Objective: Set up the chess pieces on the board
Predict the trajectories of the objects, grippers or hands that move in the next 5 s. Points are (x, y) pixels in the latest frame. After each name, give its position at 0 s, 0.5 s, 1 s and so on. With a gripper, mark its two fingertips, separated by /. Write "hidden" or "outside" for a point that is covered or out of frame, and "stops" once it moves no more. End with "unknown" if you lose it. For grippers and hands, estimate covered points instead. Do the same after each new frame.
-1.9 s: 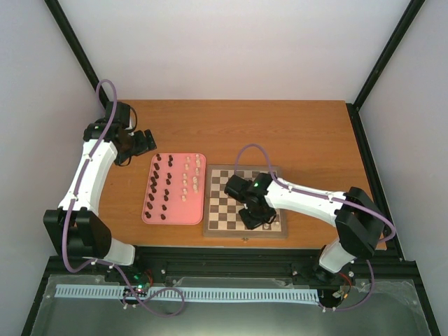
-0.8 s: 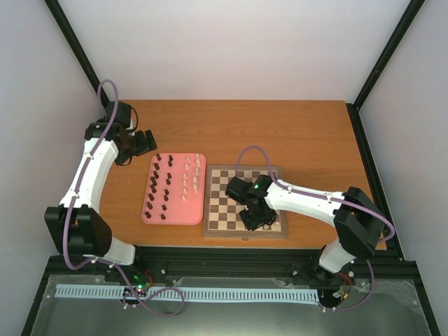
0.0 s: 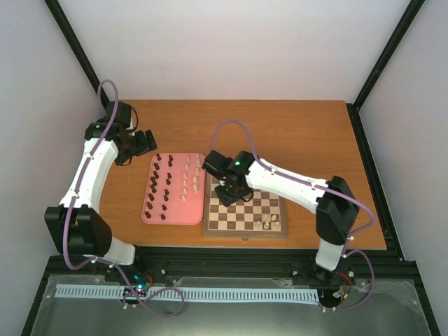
robot's right gripper: (226, 201)/(237, 195) (194, 191)/(203, 185) (189, 191)/(198, 185) (193, 190)/(200, 186) (192, 191)/(199, 186) (194, 189)/(196, 187) (194, 188)/(197, 187) (224, 196)/(227, 194) (247, 214)/(250, 213) (248, 220)/(251, 219) (247, 220)/(250, 218)

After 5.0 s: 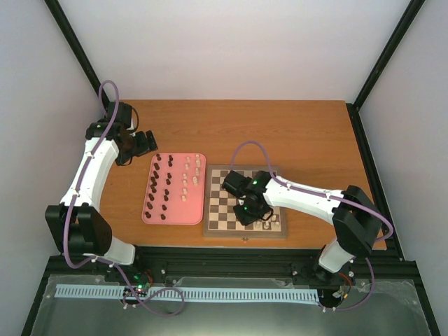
robot's right gripper: (247, 220)/(250, 218) (248, 220)/(251, 219) (246, 222)/(249, 220) (247, 222)/(249, 221) (247, 222)/(250, 221) (247, 222)/(250, 221) (246, 224)/(252, 221) (245, 224)/(251, 220) (244, 224)/(253, 219) (232, 212)/(246, 204) (195, 187)/(207, 180)

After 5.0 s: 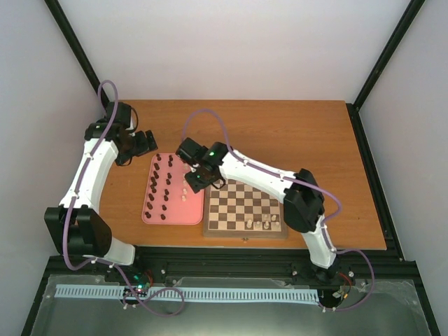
robot's right gripper: (193, 187)/(204, 180) (177, 199)/(186, 193) (178, 200)/(185, 194) (181, 202)/(186, 198) (182, 200)/(184, 198) (215, 197)/(216, 196) (251, 213)/(253, 212) (255, 216)/(257, 215) stops

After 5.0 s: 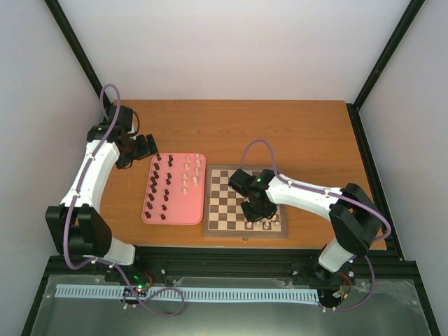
robot's right gripper: (256, 217)/(260, 215) (257, 217)/(261, 216) (256, 217)/(262, 215) (249, 207)/(257, 205) (217, 182)/(224, 179) (181, 185)/(188, 180) (177, 189)/(184, 185) (179, 193)/(186, 189) (181, 194)/(186, 190) (183, 194)/(188, 191) (185, 193)/(187, 191)

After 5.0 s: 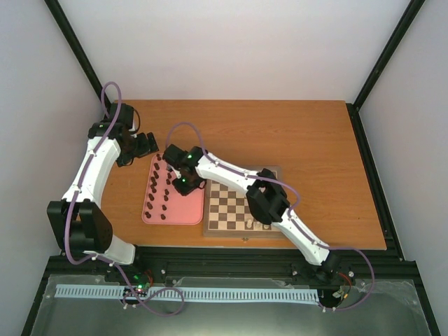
robot's right gripper: (185, 192)/(187, 191) (214, 197)/(216, 195) (243, 211)/(246, 209) (245, 214)/(248, 213) (247, 216)/(249, 215) (248, 217)/(250, 215) (247, 217)/(250, 215) (242, 212)/(248, 209) (234, 205)/(245, 199) (201, 183)/(211, 177) (189, 180)/(199, 174)

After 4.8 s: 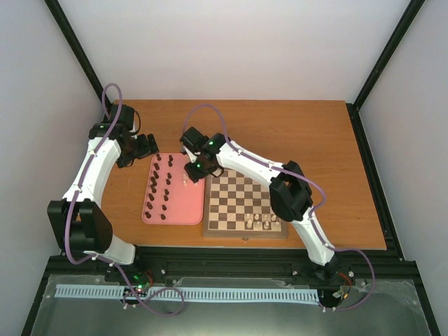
robot's right gripper: (191, 179)/(201, 173) (191, 185)/(200, 179) (191, 185)/(197, 180) (193, 184)/(196, 182) (202, 179)/(205, 177) (234, 213)/(237, 211) (238, 220)/(241, 219) (239, 223)/(242, 221) (239, 225)/(244, 222) (237, 225)/(246, 220) (226, 215)/(238, 207)

